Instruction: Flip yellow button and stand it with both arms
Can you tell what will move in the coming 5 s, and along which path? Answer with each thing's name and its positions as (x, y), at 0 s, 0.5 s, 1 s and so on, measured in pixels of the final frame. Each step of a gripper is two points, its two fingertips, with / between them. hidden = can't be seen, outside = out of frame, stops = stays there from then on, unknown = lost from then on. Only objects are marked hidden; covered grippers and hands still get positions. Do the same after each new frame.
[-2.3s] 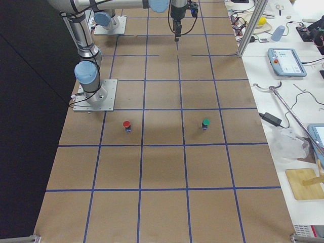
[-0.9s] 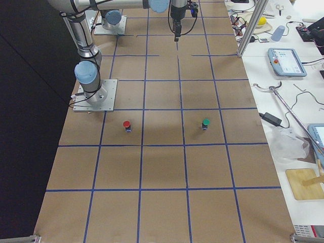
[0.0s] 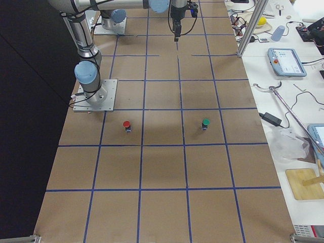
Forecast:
robot's left gripper: (163, 3)/(164, 8) (161, 4)/(162, 9) (161, 7)/(161, 9) (161, 3)/(161, 5) (158, 3)/(159, 3) (160, 9)/(160, 7) (162, 9)/(162, 5) (162, 6)/(162, 0) (162, 4)/outside (160, 4)/outside (161, 2)/outside
robot's right gripper: (174, 32)/(176, 41) (174, 31)/(176, 41) (174, 31)/(176, 41) (174, 31)/(176, 41) (174, 32)/(176, 41) (175, 32)/(176, 42) (175, 31)/(173, 43) (173, 22)/(166, 36) (174, 7)/(162, 19) outside/(156, 6) outside/(153, 8)

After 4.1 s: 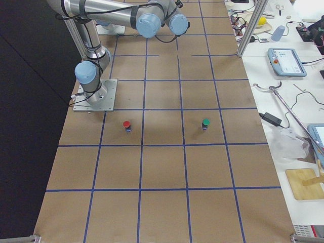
robot's right gripper: (174, 5)/(162, 17) outside/(156, 6) outside/(153, 8) outside/(152, 9) outside/(154, 9) outside/(155, 7) outside/(155, 4) outside outside outside/(158, 3) (162, 19)/(160, 25)

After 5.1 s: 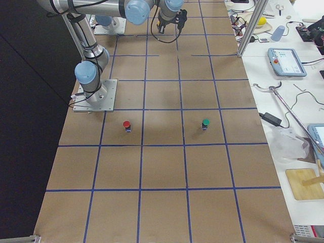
yellow push button: (160, 28) (162, 51) (163, 73) (163, 90) (162, 104) (163, 115) (163, 123) stops
robot's left gripper: (164, 7)/outside (166, 11)/(166, 8) outside/(170, 1) outside stops
robot's right gripper: (162, 22)/(160, 29) (161, 49)/(163, 55) (162, 72)/(166, 77) (162, 92)/(167, 95) (159, 105)/(166, 105) (162, 118)/(167, 115) (160, 125)/(164, 121) (159, 127)/(165, 122) (160, 129)/(172, 120) (169, 118)/(183, 110) (177, 81)/(194, 79)

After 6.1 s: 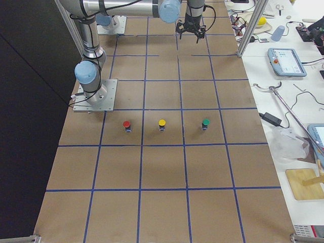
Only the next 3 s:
robot's right gripper: (181, 38)/(196, 42) (178, 27)/(190, 35) (177, 25)/(181, 34) (174, 26)/(177, 36) stops

